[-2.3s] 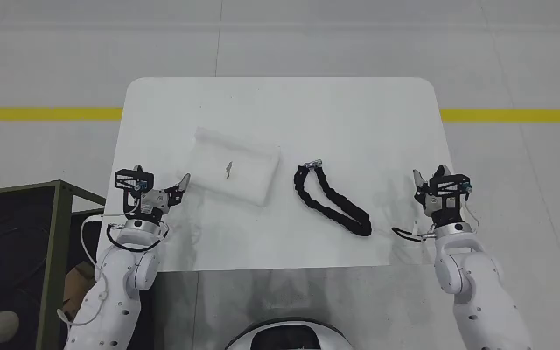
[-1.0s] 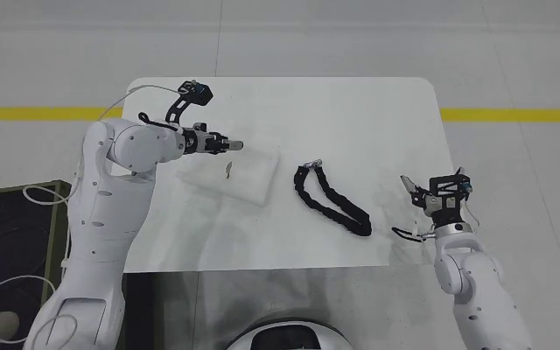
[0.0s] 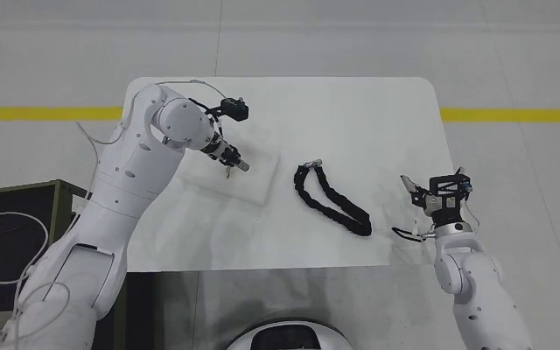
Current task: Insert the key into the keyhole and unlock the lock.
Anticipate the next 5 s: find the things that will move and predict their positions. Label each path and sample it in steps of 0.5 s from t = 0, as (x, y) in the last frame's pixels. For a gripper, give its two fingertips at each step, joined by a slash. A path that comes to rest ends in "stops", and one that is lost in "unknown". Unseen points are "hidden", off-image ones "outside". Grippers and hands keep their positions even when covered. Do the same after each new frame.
small metal key: (229, 170) (228, 169) (225, 165) (221, 136) (217, 135) stops
robot's left gripper: (218, 149)/(249, 170) (230, 167)/(232, 169) (228, 161)/(228, 161) (221, 133)/(221, 133) (208, 128)/(208, 128) stops
robot's right gripper: (401, 178)/(459, 171) (401, 178)/(459, 171) (401, 178)/(459, 171) (401, 178)/(459, 171) (401, 178)/(459, 171) (348, 182)/(391, 166) (281, 197)/(323, 172) (273, 215)/(312, 189) (271, 198)/(311, 184) (284, 186)/(303, 182) (301, 192)/(302, 191)

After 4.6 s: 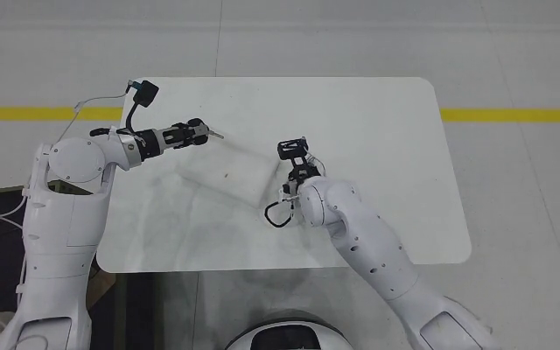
small metal key: (213, 134) (213, 134) (213, 134) (213, 134) (213, 134) (213, 134) (213, 134) (229, 121) (255, 123) (276, 137) (283, 143)
black chain lock: (332, 199) (333, 199) (334, 199) (334, 199) (337, 199) (339, 198) (321, 181) (321, 170) (323, 165) (317, 170) (314, 175)
robot's left gripper: (208, 128)/(208, 128) (208, 128)/(208, 128) (208, 128)/(208, 128) (208, 128)/(208, 128) (208, 128)/(208, 128) (208, 128)/(208, 128) (208, 128)/(208, 128) (211, 118)/(211, 117) (259, 123)/(259, 123) (267, 132)/(267, 132) (274, 139)/(274, 139)
robot's right gripper: (287, 183)/(298, 181) (304, 197)/(305, 197) (297, 192)/(318, 186) (299, 185)/(315, 182) (310, 173)/(311, 173) (315, 172)/(316, 172) (317, 157)/(317, 157) (319, 157)/(319, 158) (328, 141)/(327, 141) (315, 154)/(315, 154) (317, 156)/(317, 156)

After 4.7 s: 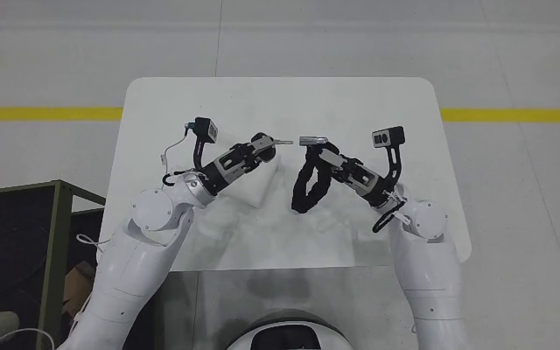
small metal key: (281, 143) (284, 144) (287, 146) (287, 148) (288, 151) (288, 153) (291, 155) (294, 157) (297, 163) stops
black chain lock: (312, 174) (315, 175) (317, 176) (318, 177) (319, 178) (319, 180) stops
robot's left gripper: (272, 138)/(272, 138) (276, 141)/(276, 141) (277, 144)/(277, 144) (274, 148)/(274, 148) (278, 152)/(278, 151) (279, 151)/(279, 151) (283, 154)/(283, 154) (287, 158)/(287, 158) (291, 166)/(291, 166) (297, 172)/(297, 172) (296, 169)/(296, 170)
robot's right gripper: (318, 153)/(318, 153) (316, 158)/(316, 158) (317, 160)/(316, 160) (325, 162)/(325, 162) (322, 162)/(322, 162) (318, 163)/(318, 163) (315, 166)/(315, 165) (319, 165)/(318, 165) (321, 165)/(320, 165) stops

